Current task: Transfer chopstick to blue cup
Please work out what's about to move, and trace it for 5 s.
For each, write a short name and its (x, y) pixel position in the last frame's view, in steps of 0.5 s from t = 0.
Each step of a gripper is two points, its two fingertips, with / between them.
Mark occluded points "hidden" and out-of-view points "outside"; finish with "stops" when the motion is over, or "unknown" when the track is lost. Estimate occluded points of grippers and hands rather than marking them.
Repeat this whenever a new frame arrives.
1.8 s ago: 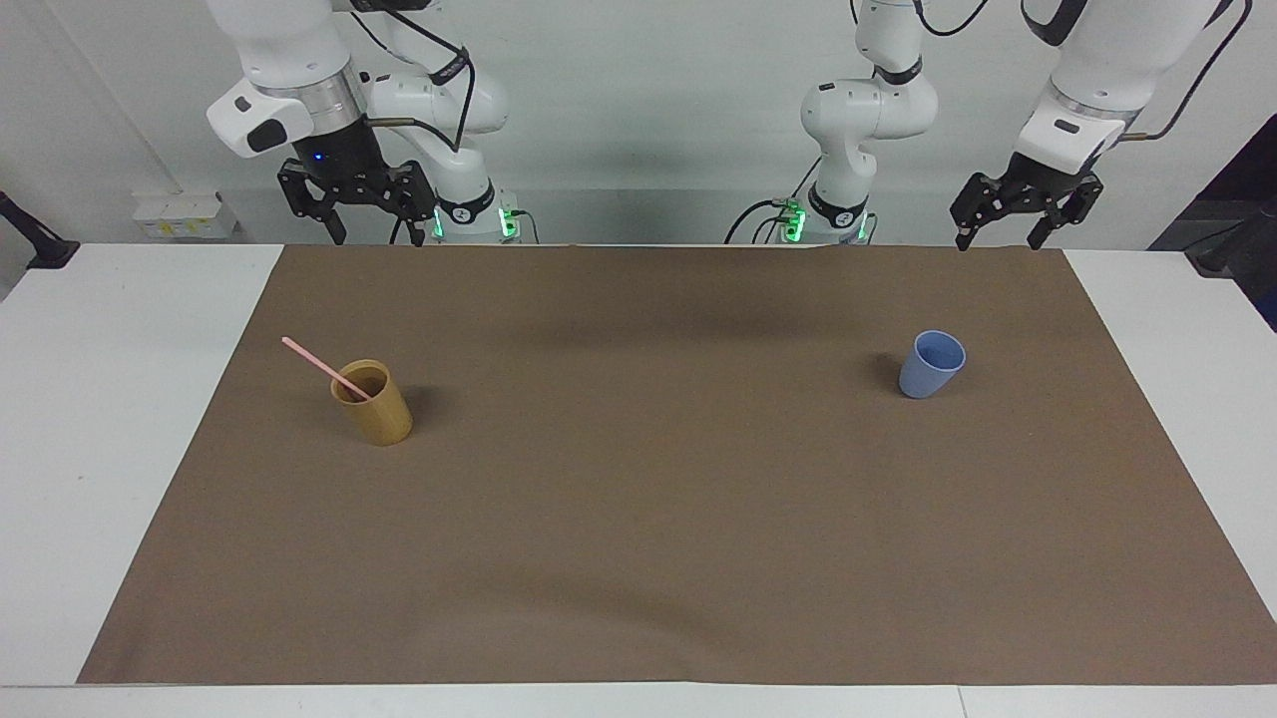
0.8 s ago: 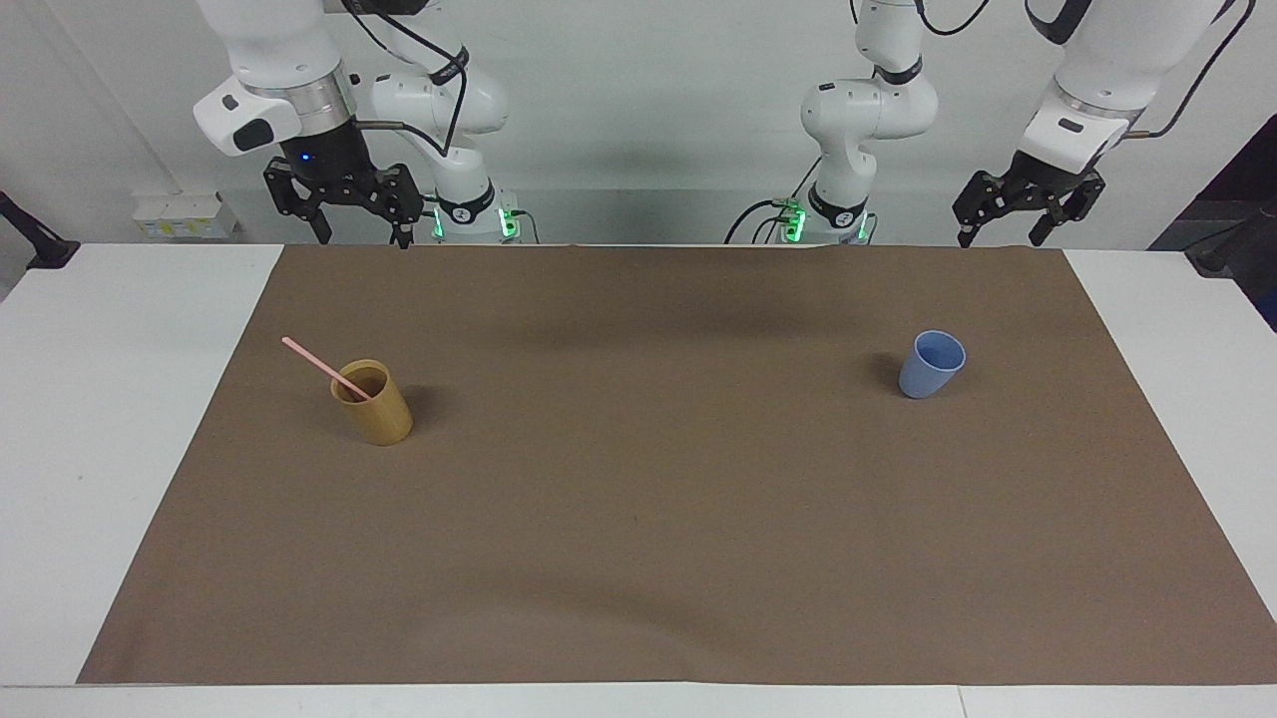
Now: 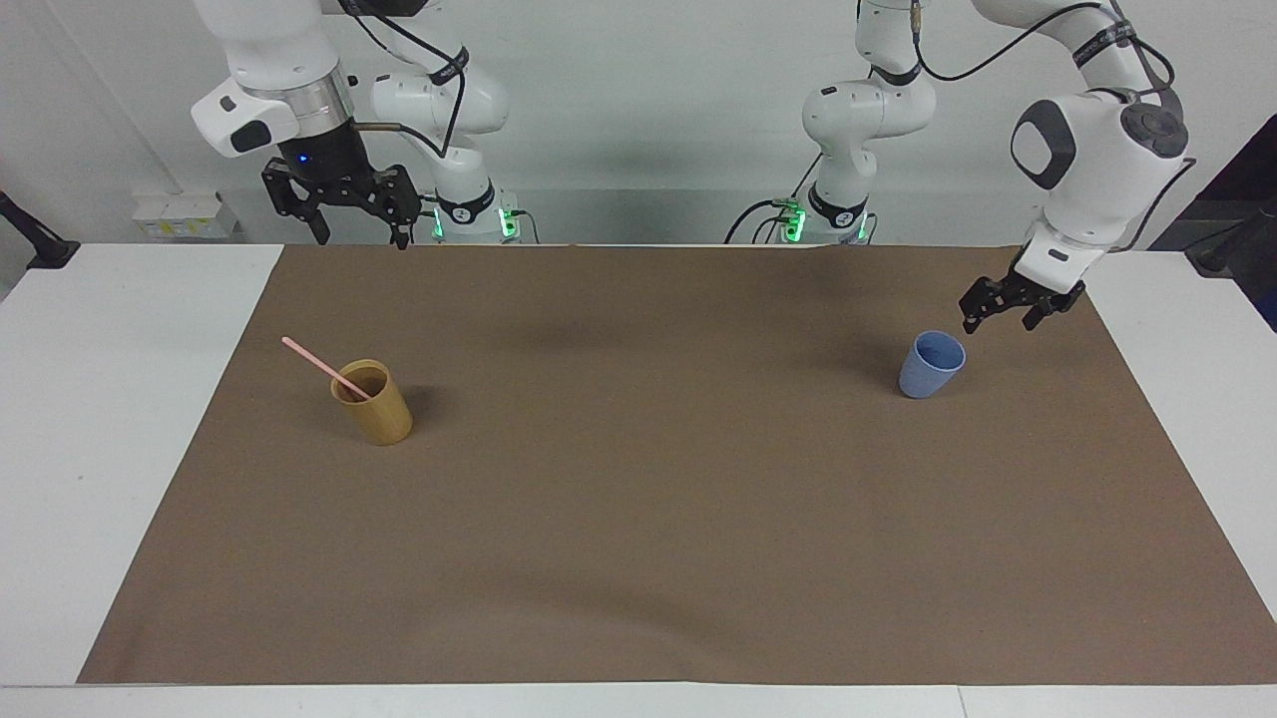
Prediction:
blue cup: (932, 365) (932, 365) (932, 365) (938, 367) (927, 367) (750, 364) (704, 349) (699, 355) (704, 360) stops
left gripper: (321, 243)/(403, 247) (322, 243)/(403, 248) (323, 243)/(403, 249) (323, 243)/(403, 249) (323, 243)/(403, 249) (323, 243)/(403, 249) (318, 243)/(399, 249) (299, 243)/(379, 250) (282, 245)/(360, 251) stops
right gripper: (968, 331)/(1030, 329) (963, 344)/(1006, 345) (958, 357)/(983, 361) (964, 355)/(972, 359) (953, 355)/(960, 359) (770, 346)/(778, 350) (724, 332)/(732, 336) (719, 339)/(727, 343) (724, 346)/(732, 350) stops

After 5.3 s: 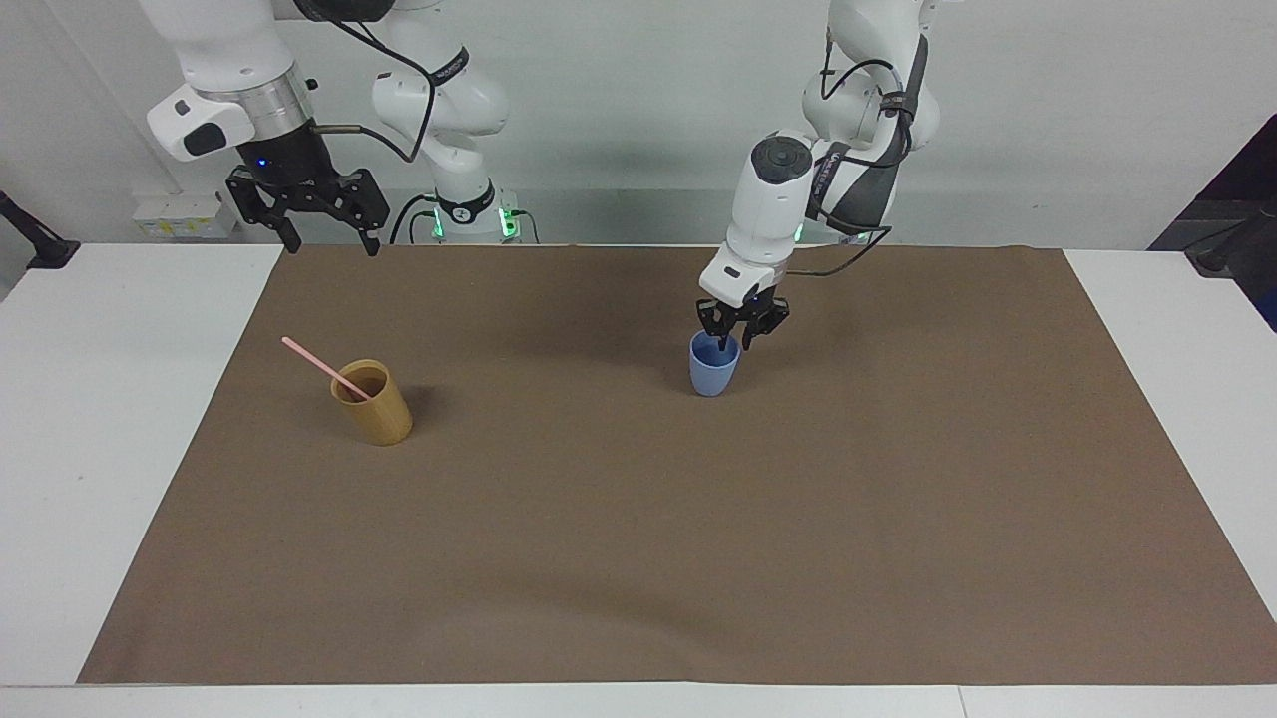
pink chopstick: (337, 377) (337, 377) (337, 377) (337, 377) (337, 377) (337, 377) (337, 377) (340, 377) (342, 376) (343, 375) (436, 325)
left gripper: (293, 251)/(373, 255) (293, 251)/(373, 255) (283, 254)/(363, 258) (253, 267)/(331, 271) (246, 306)/(315, 303) (248, 337)/(307, 328) (266, 348)/(311, 338) (288, 351)/(307, 344) (295, 349)/(303, 343) (293, 346)/(303, 340) (397, 281)/(407, 279)
right gripper: (720, 347)/(746, 349) (770, 338)/(805, 338) (885, 315)/(942, 316) (940, 296)/(1009, 298) (962, 273)/(1033, 273) (976, 256)/(1048, 257) (972, 240)/(1044, 242) (962, 221)/(1032, 223) stops

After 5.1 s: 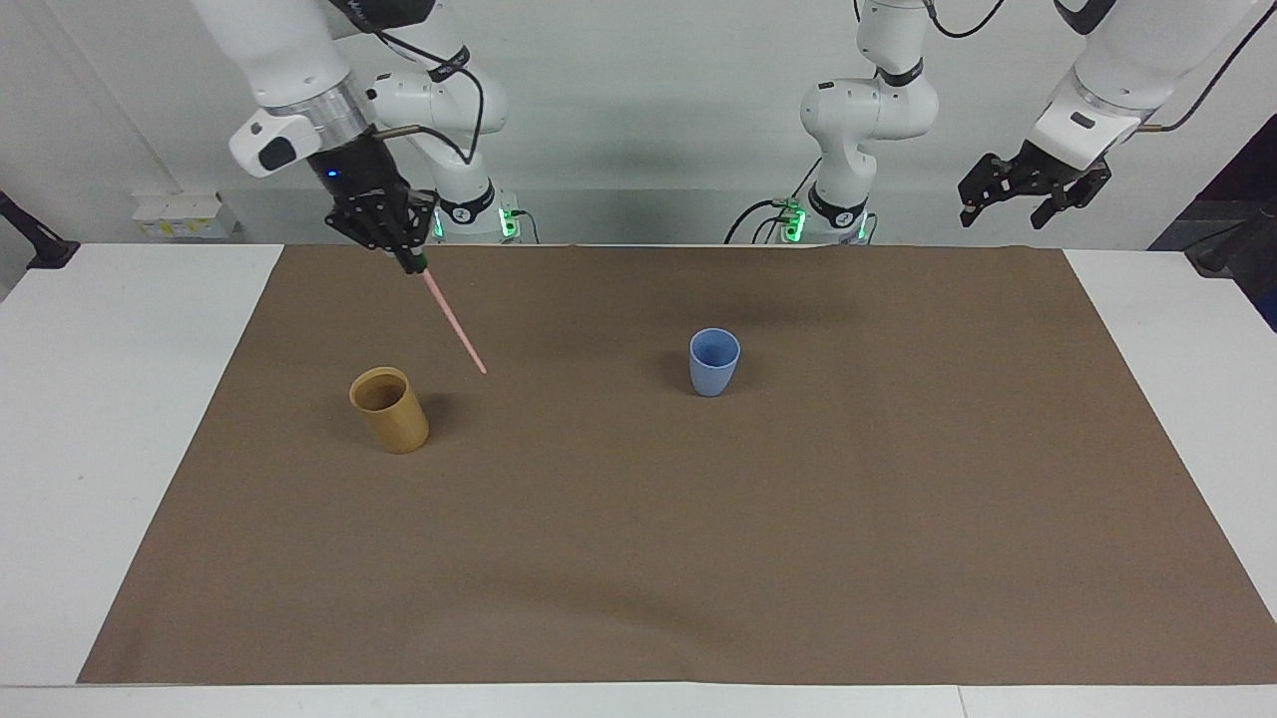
pink chopstick: (451, 317) (560, 295) (661, 298) (695, 310) (696, 312) (696, 314) (697, 311) (701, 307) (704, 316) (701, 329) (695, 344)
left gripper: (413, 271)/(423, 269) (532, 250)/(542, 248) (644, 254)/(654, 254) (683, 268)/(693, 268) (684, 271)/(694, 271) (683, 272)/(693, 272) (681, 270)/(693, 270) (688, 266)/(698, 266) (692, 277)/(702, 277) (691, 296)/(710, 297) (672, 296)/(721, 300)

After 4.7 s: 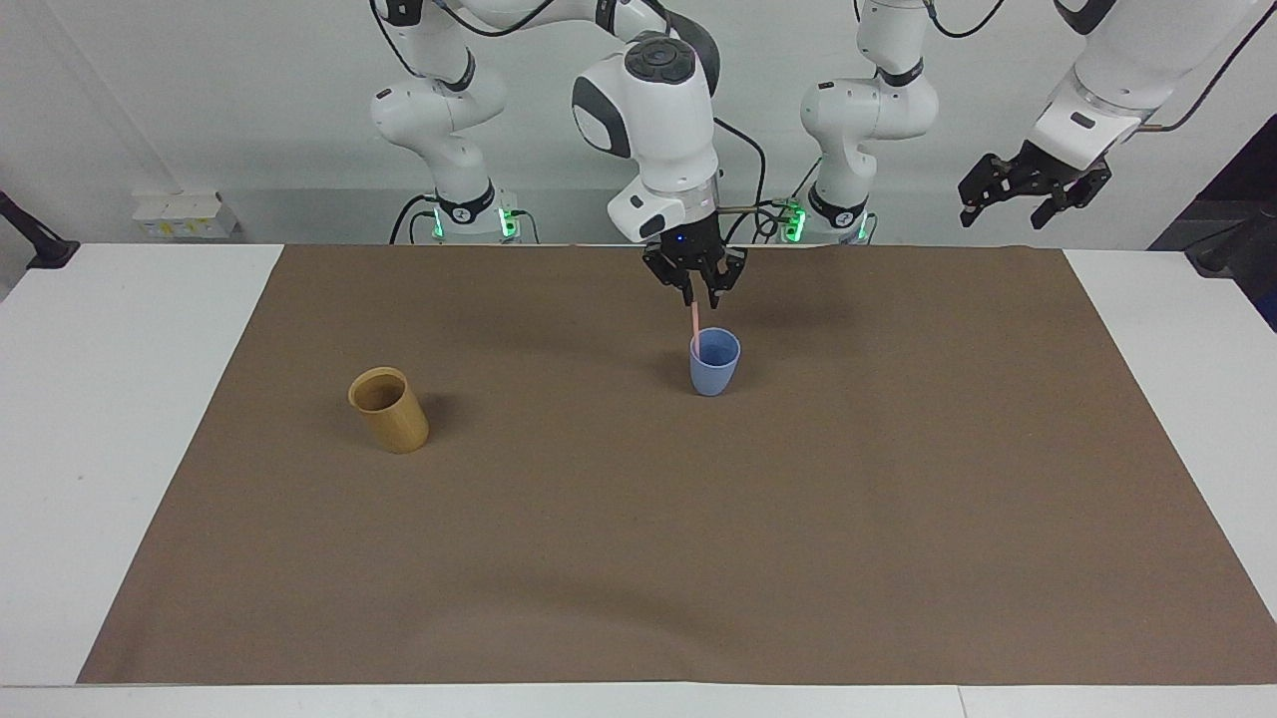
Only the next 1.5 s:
left gripper: (688, 305)/(714, 307) (658, 288)/(724, 295) (529, 250)/(600, 259) (395, 243)/(471, 249)

